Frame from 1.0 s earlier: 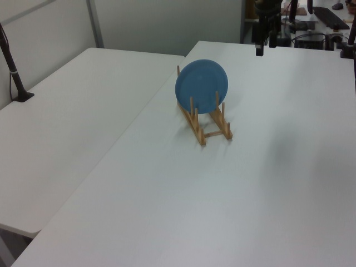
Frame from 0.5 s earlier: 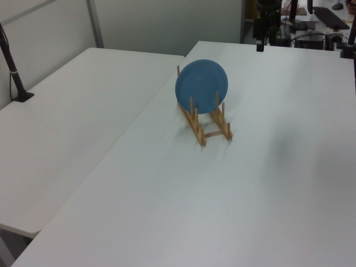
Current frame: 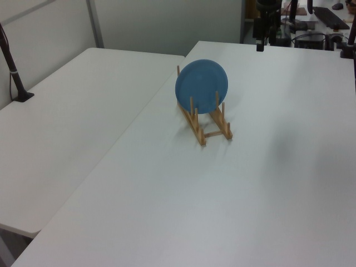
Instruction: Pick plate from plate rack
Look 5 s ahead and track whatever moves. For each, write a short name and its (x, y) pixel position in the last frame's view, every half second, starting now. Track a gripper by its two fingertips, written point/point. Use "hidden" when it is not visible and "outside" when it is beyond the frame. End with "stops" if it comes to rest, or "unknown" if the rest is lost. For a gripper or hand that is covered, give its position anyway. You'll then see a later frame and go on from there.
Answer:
blue plate: (201, 86) (201, 86) (201, 86) (201, 86) (201, 86) (201, 86) (201, 84) (197, 73) (205, 52) (254, 71) (265, 109)
gripper: (271, 44)/(260, 51) (271, 44)/(260, 53) (252, 38)/(241, 46) (229, 14)/(220, 28) (211, 40)/(206, 56) (209, 50)/(206, 65) (207, 57)/(206, 62) (205, 49)/(205, 50) (218, 31)/(217, 32) (266, 54)/(266, 55) (270, 93)/(270, 94)

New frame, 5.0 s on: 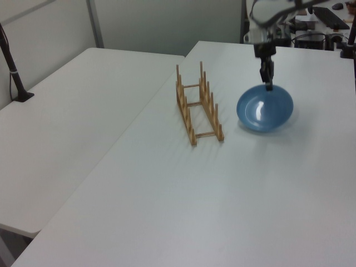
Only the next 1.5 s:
blue plate: (265, 108) (271, 110) (277, 107) (279, 107)
gripper: (271, 90)/(270, 91) (273, 97)/(273, 97) (281, 90)/(280, 95) (275, 73)/(272, 83)

